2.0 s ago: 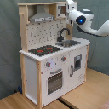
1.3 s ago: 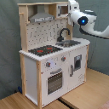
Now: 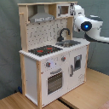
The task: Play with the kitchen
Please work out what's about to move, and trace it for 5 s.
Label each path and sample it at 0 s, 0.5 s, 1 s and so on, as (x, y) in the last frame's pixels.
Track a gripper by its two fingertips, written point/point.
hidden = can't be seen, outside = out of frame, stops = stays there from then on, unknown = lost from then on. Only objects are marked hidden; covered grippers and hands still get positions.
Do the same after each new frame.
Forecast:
gripper: (74, 11)/(74, 21) (77, 14)/(77, 23) (77, 17)/(78, 26) (76, 20)/(77, 29) (73, 24)/(74, 32) (69, 27)/(71, 35) (66, 30)/(68, 37) (65, 34)/(68, 41) (67, 38)/(70, 44) (68, 40)/(71, 45) (67, 40)/(68, 45)

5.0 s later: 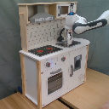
small steel pot: (67, 45) (67, 45) (67, 45) (66, 44) (65, 43) (67, 41) (71, 39) (71, 38) (66, 37) (61, 37) (58, 37)
gripper: (67, 40)/(68, 45) (66, 43)/(67, 47) (66, 45)/(66, 49) (66, 48)/(66, 48) (64, 46)/(64, 46) (67, 44)/(67, 44) (70, 42)/(70, 42) (71, 40)/(71, 40) (66, 40)/(66, 40) (62, 40)/(62, 40) (59, 40)/(59, 40)

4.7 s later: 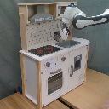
small steel pot: (60, 37) (58, 38) (56, 39) (54, 39) (52, 40) (51, 40) (48, 41) (45, 42) (43, 42) (41, 42) (40, 42)
gripper: (60, 39)/(60, 39) (59, 41)/(59, 41) (58, 41)/(58, 41) (57, 41)/(57, 41) (55, 42)/(55, 42) (53, 43)/(53, 43) (50, 43)/(50, 43) (48, 44)/(48, 44) (45, 45)/(45, 45) (43, 45)/(43, 45) (42, 44)/(42, 44)

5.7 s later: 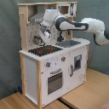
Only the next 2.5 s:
small steel pot: (39, 41) (42, 39) (45, 39) (47, 40) (44, 47) (43, 48)
gripper: (41, 43)/(41, 43) (43, 41)/(43, 41) (47, 41)/(47, 41) (49, 44)/(49, 44) (46, 49)/(46, 49) (43, 49)/(44, 51)

